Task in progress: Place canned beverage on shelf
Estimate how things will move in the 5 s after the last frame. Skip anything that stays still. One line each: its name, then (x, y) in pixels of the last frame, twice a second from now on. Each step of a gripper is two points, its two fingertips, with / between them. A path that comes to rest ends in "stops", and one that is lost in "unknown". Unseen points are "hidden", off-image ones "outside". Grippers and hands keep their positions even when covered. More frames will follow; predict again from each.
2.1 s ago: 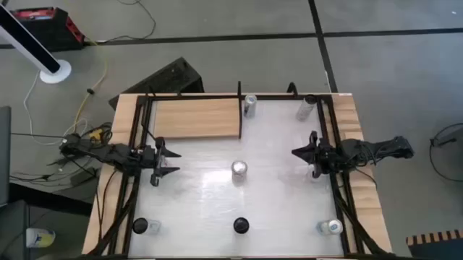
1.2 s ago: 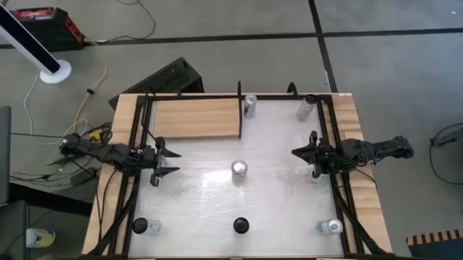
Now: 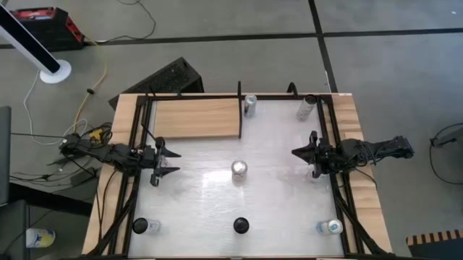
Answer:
robot's left gripper: (181, 157)/(180, 168) (181, 159)/(180, 169) (181, 158)/(180, 167) (178, 150)/(177, 160) (173, 142)/(174, 152) (167, 140)/(167, 151) stops
robot's right gripper: (292, 152)/(291, 150) (291, 152)/(291, 150) (292, 151)/(292, 150) (297, 145)/(297, 144) (290, 144)/(290, 135) (256, 160)/(256, 144) (231, 177)/(230, 161) (230, 182)/(228, 168) (236, 173)/(236, 160) (236, 172)/(236, 159) (234, 168)/(234, 155)

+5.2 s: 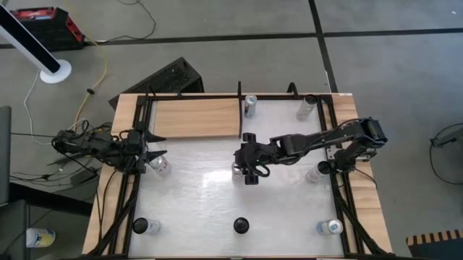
silver and red beverage can: (239, 172) (239, 172) (239, 172) (239, 172) (239, 172) (239, 172) (240, 172) (240, 173) (240, 173) (236, 167) (227, 153)
robot's right gripper: (234, 167)/(234, 156) (236, 167)/(235, 162) (239, 175)/(238, 155) (238, 176)/(238, 157) (238, 175)/(239, 157) (237, 175)/(239, 157) (237, 178)/(238, 162) (239, 178)/(240, 161) (238, 179)/(239, 162) (238, 178)/(238, 163) (231, 175)/(229, 159)

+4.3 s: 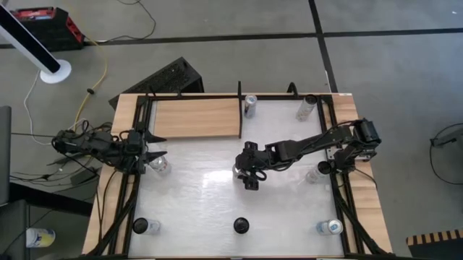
silver and red beverage can: (239, 173) (231, 159) (222, 145) (215, 120) (217, 107) (220, 102) (222, 98) (223, 99) (222, 101) (222, 103) hidden
robot's right gripper: (238, 178)/(238, 162) (235, 179)/(234, 163) (223, 156)/(221, 140) (212, 121)/(213, 106) (212, 113)/(214, 101) (217, 102)/(221, 91) (217, 99)/(222, 88) (219, 102)/(223, 91) (218, 106)/(222, 92) (216, 103)/(220, 88) (210, 117)/(210, 108)

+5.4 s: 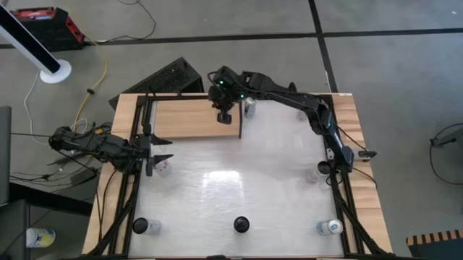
robot's left gripper: (173, 144)/(174, 155) (173, 144)/(174, 155) (173, 144)/(174, 155) (173, 144)/(174, 155) (173, 144)/(174, 155) (172, 145)/(173, 155) (159, 148)/(162, 158) (152, 152)/(159, 163) (152, 150)/(160, 162) (155, 154)/(163, 166) (154, 156)/(162, 169)
robot's right gripper: (213, 108)/(213, 108) (216, 108)/(216, 108) (219, 105)/(219, 105) (220, 102)/(220, 102) (217, 103)/(218, 103) (236, 125)/(236, 124) (258, 164)/(258, 164) (271, 179)/(271, 178) (276, 157)/(276, 157) (273, 156)/(274, 156) (272, 155)/(272, 154)

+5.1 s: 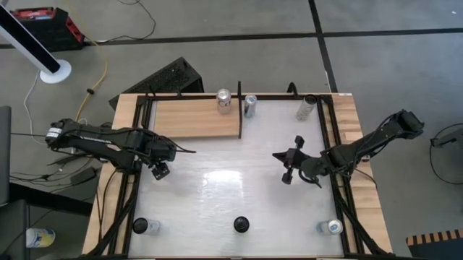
silver and red beverage can: (161, 165) (162, 164) (170, 158) (195, 144) (217, 129) (221, 123) (223, 119) stops
robot's left gripper: (154, 156)/(162, 169) (155, 158)/(160, 167) (162, 151)/(167, 160) (187, 133)/(191, 142) (215, 118)/(217, 128) (218, 108)/(220, 118) (217, 110)/(219, 119) (217, 109)/(219, 120) (219, 108)/(221, 119) (218, 108)/(221, 118) (212, 101)/(214, 112)

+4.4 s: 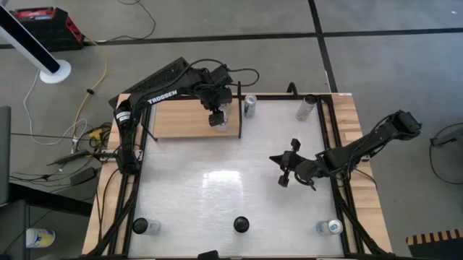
robot's left gripper: (219, 108)/(221, 119) (216, 101)/(218, 112) (203, 108)/(206, 119) (210, 109)/(212, 120) (212, 108)/(214, 119) (197, 107)/(200, 117) (182, 113)/(184, 127) (171, 144)/(170, 157) (163, 143)/(161, 156) (161, 133)/(162, 146) (161, 133)/(162, 145)
robot's right gripper: (269, 158)/(269, 157) (269, 158)/(269, 158) (270, 165)/(270, 164) (270, 167)/(270, 167) (269, 166)/(269, 165) (269, 166)/(269, 165) (263, 162)/(263, 161) (260, 151)/(260, 150) (258, 128)/(260, 126) (253, 103)/(261, 96) (247, 99)/(257, 91)

